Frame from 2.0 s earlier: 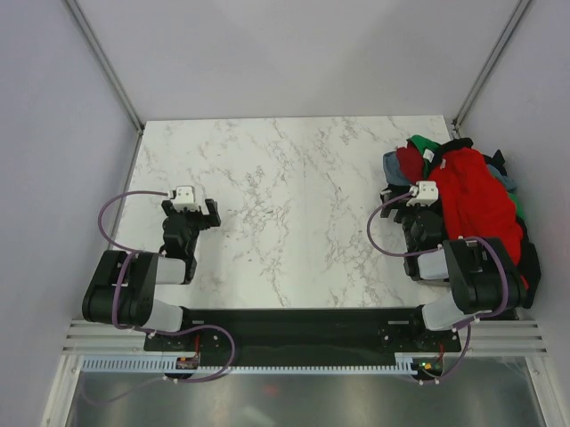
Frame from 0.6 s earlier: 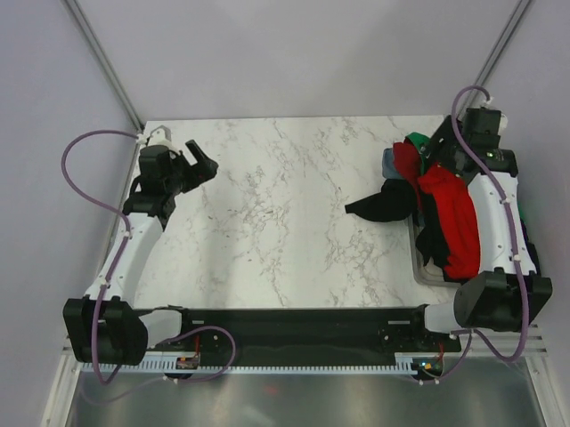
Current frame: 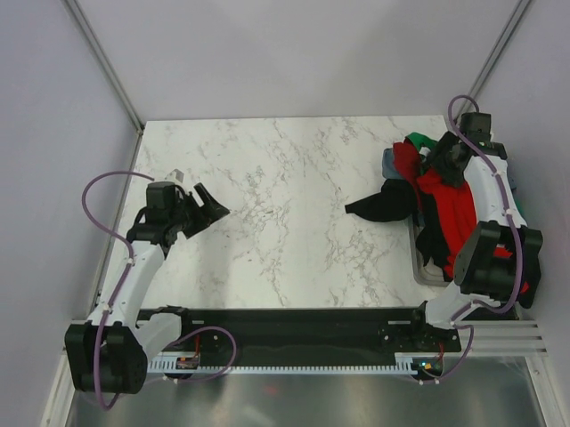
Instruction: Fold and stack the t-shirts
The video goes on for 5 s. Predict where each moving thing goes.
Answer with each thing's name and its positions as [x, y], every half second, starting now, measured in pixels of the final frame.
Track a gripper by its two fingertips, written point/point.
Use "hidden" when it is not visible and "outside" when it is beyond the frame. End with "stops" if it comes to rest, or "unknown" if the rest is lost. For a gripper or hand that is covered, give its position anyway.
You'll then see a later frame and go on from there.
red t-shirt: [470, 222] [468, 222] [359, 158] [263, 163] [275, 228] [267, 232] stops
robot's left gripper: [208, 223]/[227, 211] [207, 223]/[224, 213] [203, 229]/[221, 218] [191, 228]/[210, 217] [198, 242]/[216, 228] [211, 255]/[228, 242] [202, 231]/[216, 220] [172, 243]/[185, 228] [179, 246]/[193, 231] stops
robot's right gripper: [424, 168]/[442, 181] [430, 171]/[430, 171] [313, 43]/[313, 43] [352, 66]/[354, 68] [350, 184]/[373, 197] [308, 267]/[335, 266] [264, 241]/[290, 236] [219, 234]/[239, 227] [228, 225]/[240, 221] [219, 235]/[236, 228] [227, 240]/[231, 238]

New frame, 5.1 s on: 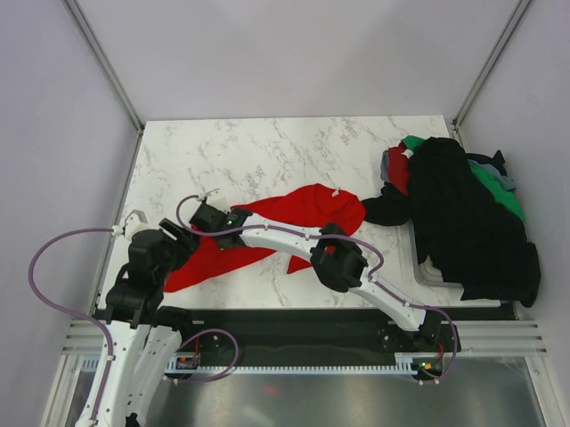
red t-shirt: [269, 231] [282, 225] [287, 224] [286, 226] [285, 226] [285, 226] [286, 225] [288, 224] [289, 223] [290, 223] [288, 217]
robot's left gripper: [184, 246]/[197, 232] [185, 247]/[200, 232] [201, 268]/[217, 254] [204, 273]/[218, 259] [199, 269]/[212, 255] [196, 269]/[208, 255] [194, 269]/[207, 255] [194, 271]/[203, 261] [199, 268]/[210, 257] [209, 257]/[217, 248] [210, 223]/[210, 223]
robot's right gripper: [230, 238]/[230, 238] [250, 220]/[250, 220] [273, 237]/[293, 230] [266, 209]/[289, 206] [263, 214]/[279, 212] [271, 217]/[290, 215] [270, 215]/[279, 214] [287, 209]/[287, 209] [302, 209]/[302, 209] [302, 213]/[302, 213] [304, 198]/[304, 198]

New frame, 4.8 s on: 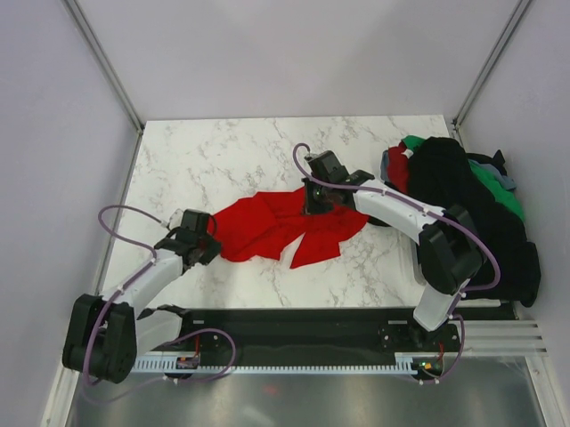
red t-shirt: [290, 223] [282, 199] [284, 187] [320, 220] [271, 229] [259, 233] [248, 236] [240, 235] [246, 227] [258, 214] [265, 206]
robot's left gripper: [218, 249]/[218, 249] [167, 144]/[167, 144] [118, 133]/[118, 133] outside [80, 94]/[81, 93] [154, 156]/[177, 142] [150, 180]/[173, 162] [149, 220]/[170, 200] [153, 217]/[173, 198] [156, 213]/[175, 193] [157, 260]/[166, 236]
robot's right gripper: [304, 213]/[304, 213] [320, 98]/[320, 98] [432, 94]/[432, 94] outside [450, 40]/[450, 40] [300, 112]/[326, 105] [306, 127]/[334, 126] [246, 158]/[263, 162] [288, 142]/[301, 152] [299, 133]/[316, 141] [282, 193]/[308, 192]

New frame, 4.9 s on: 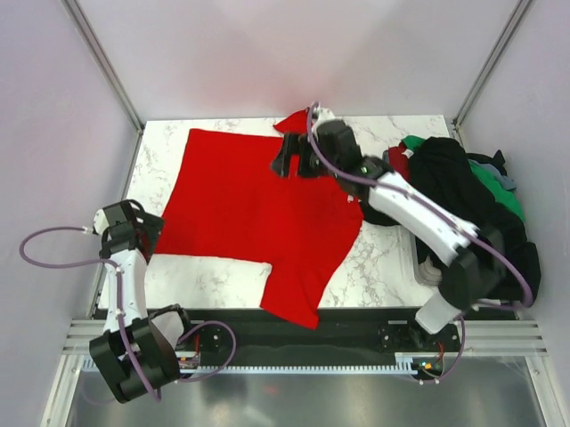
red t-shirt: [265, 206] [265, 206] [265, 206] [265, 206] [267, 207] [264, 198] [265, 189] [265, 186] stops
robot's left gripper: [150, 250]/[160, 225] [161, 265]/[168, 244] [159, 247]/[160, 244] [156, 231]/[156, 231] [157, 233]/[157, 233] [160, 227]/[160, 227] [159, 212]/[159, 212] [173, 202]/[173, 202] [170, 199]/[170, 199] [169, 192]/[180, 183] [160, 220]/[177, 202]
robot's right gripper: [275, 165]/[301, 165] [322, 253]/[348, 255] [317, 305]/[344, 304] [296, 322]/[318, 319] [304, 319]/[304, 319] [308, 253]/[308, 253] [320, 207]/[320, 207] [328, 194]/[328, 194] [341, 192]/[341, 192] [329, 178]/[350, 181] [331, 213]/[356, 219]

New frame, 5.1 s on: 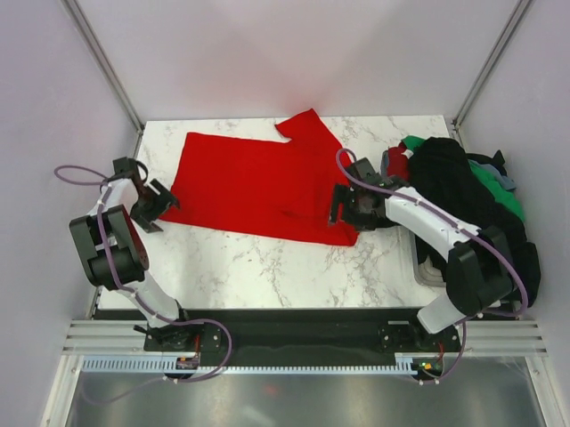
red t-shirt: [265, 184] [265, 184] [266, 182] [270, 194] [272, 214] stops
robot's left gripper: [163, 228]/[180, 210] [168, 231]/[182, 214] [174, 212]/[174, 212] [160, 231]/[160, 231] [168, 258]/[168, 257] [160, 255]/[165, 225] [165, 233]/[185, 212] [180, 232]/[204, 216] [181, 232]/[205, 216] [179, 232]/[204, 216] [157, 188]/[177, 171]
robot's right gripper: [330, 223]/[354, 229] [337, 239]/[354, 244] [349, 232]/[349, 232] [363, 235]/[363, 235] [364, 260]/[374, 267] [336, 195]/[356, 202] [302, 131]/[323, 135] [297, 129]/[317, 134] [297, 133]/[306, 135] [301, 138]/[301, 138] [303, 129]/[303, 129]

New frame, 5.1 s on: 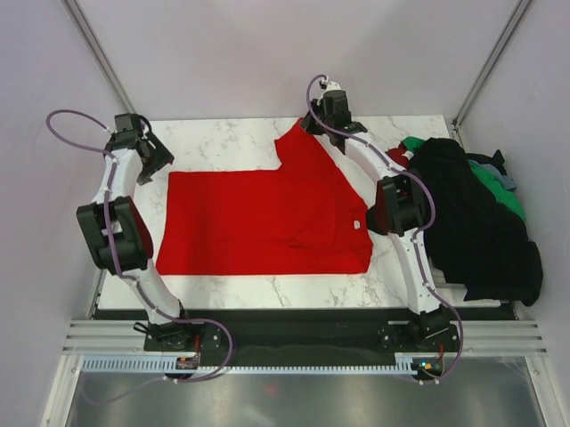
red t-shirt: [270, 216] [268, 218] [268, 220] [268, 220] [267, 224] [265, 231] [266, 234] [267, 236] [267, 235] [266, 228] [265, 216]
robot's left gripper: [153, 178]/[171, 163] [164, 177]/[178, 166] [173, 178]/[178, 174] [178, 177]/[178, 177] [174, 181]/[174, 181] [165, 186]/[165, 186] [166, 202]/[166, 202] [149, 226]/[172, 208] [178, 213]/[201, 201] [190, 224]/[211, 215] [250, 258]/[271, 246]
robot's right gripper: [300, 125]/[300, 125] [293, 145]/[293, 145] [299, 151]/[299, 151] [303, 146]/[303, 146] [323, 170]/[323, 170] [332, 190]/[332, 190] [340, 207]/[340, 207] [339, 232]/[361, 232] [329, 238]/[349, 241] [317, 207]/[336, 213] [286, 149]/[303, 155]

